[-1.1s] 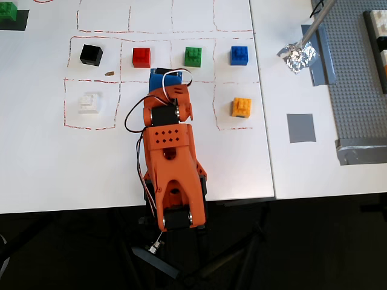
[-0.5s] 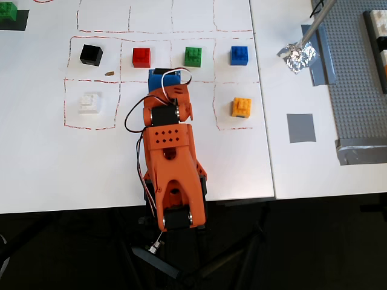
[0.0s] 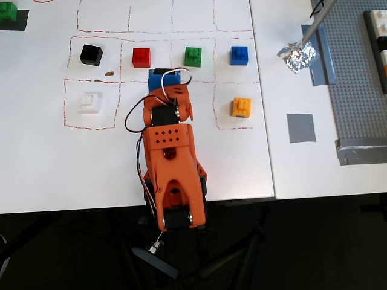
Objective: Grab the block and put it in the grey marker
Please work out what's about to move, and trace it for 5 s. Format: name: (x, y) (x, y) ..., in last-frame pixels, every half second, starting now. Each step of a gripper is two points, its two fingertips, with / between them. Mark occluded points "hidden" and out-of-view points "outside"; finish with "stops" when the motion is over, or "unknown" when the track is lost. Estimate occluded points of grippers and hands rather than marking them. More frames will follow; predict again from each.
gripper: (164, 73)/(164, 73) (162, 74)/(162, 74) (148, 70)/(148, 70) (125, 60)/(125, 60) (117, 57)/(119, 84) (132, 67)/(130, 102) (136, 65)/(133, 96) (141, 68)/(139, 91) (143, 68)/(142, 80) (157, 61)/(162, 76) (226, 80)/(230, 97)

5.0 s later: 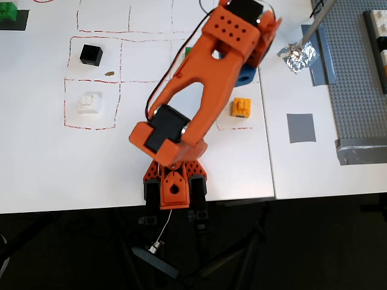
gripper: (226, 80)/(230, 97) (277, 103)/(279, 120) (300, 126)/(301, 142) (299, 130)/(300, 146) (303, 135)/(305, 163) (284, 110)/(286, 140) (233, 79)/(234, 95) (185, 47)/(185, 47) (169, 69)/(169, 69) (167, 79)/(167, 79) (167, 78)/(167, 78)

